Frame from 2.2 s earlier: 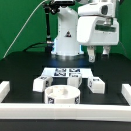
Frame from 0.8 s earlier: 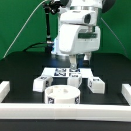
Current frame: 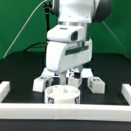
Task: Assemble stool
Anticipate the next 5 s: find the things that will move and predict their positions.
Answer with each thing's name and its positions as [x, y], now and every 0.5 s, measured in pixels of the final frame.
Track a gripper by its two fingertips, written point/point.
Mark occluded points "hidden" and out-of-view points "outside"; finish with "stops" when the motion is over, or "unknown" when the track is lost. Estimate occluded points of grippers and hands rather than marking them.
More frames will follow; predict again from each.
round white stool seat: [62, 96] [62, 96] [63, 96] [63, 97] [66, 97] [82, 99] [105, 100] [113, 101] stops
gripper: [66, 83]/[77, 78] [64, 91]/[75, 85] [65, 96]/[75, 89] [70, 93]/[72, 92] [71, 93]/[71, 93] [88, 94]/[89, 94] [112, 96]/[112, 96] [118, 96]/[118, 96] [115, 92]/[121, 87] [102, 83]/[110, 78] [89, 85]/[99, 80]

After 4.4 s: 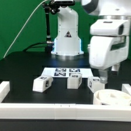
white stool leg with tags: [96, 84] [96, 84] [96, 84] [96, 84] [96, 84] [96, 84] [96, 84] [96, 84] hidden hidden [99, 76]
gripper: [109, 83]/[116, 78] [91, 85]/[99, 80] [82, 84]/[103, 81] [85, 83]/[107, 82] [86, 83]/[108, 83] [87, 82]/[108, 82] [87, 82]/[108, 81] [87, 86]/[108, 85] [87, 88]/[107, 87] [93, 88]/[103, 87] [95, 76]/[106, 75]

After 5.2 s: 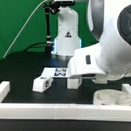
white stool leg with tags: [99, 76] [103, 71] [107, 67] [112, 62] [115, 67] [116, 71] [115, 74] [115, 78] [114, 81] [113, 84] [113, 87]
gripper: [96, 79]/[106, 78] [97, 76]/[108, 76] [100, 75]/[112, 74] [106, 55]/[120, 54] [110, 59]/[122, 58] [112, 59]/[124, 59] [111, 62]/[123, 62] [116, 67]/[127, 67] [111, 70]/[122, 70] [110, 72]/[121, 72] [109, 76]/[120, 76]

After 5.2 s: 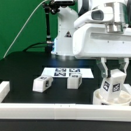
gripper: [109, 78]/[120, 77] [109, 79]/[120, 79] [107, 76]/[127, 75] [105, 65]/[126, 65] [105, 67]/[125, 65] [110, 67]/[129, 64] [116, 70]/[123, 65] [122, 73]/[115, 68] [124, 81]/[108, 74] [116, 81]/[107, 76] [113, 80]/[107, 76]

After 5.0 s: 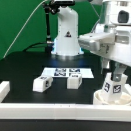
white stool leg with tags: [113, 90] [113, 90] [113, 90] [115, 91] [116, 91] [118, 91] [120, 91] stops
gripper: [113, 80]/[107, 76] [109, 80]/[110, 76] [107, 80]/[114, 77] [107, 80]/[118, 78] [108, 79]/[122, 79] [117, 79]/[130, 80] [120, 79]/[130, 80] [120, 78]/outside [116, 69]/outside [116, 68]/outside [116, 71]/outside

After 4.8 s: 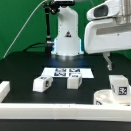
gripper: [115, 70]/outside [120, 71]/outside [123, 74]/outside [128, 77]/[126, 71] [130, 81]/[118, 74] [126, 86]/[118, 80] [123, 85]/[119, 80] [119, 84]/[123, 80] [116, 84]/[125, 81] [115, 83]/[128, 82] [115, 83]/[130, 83]

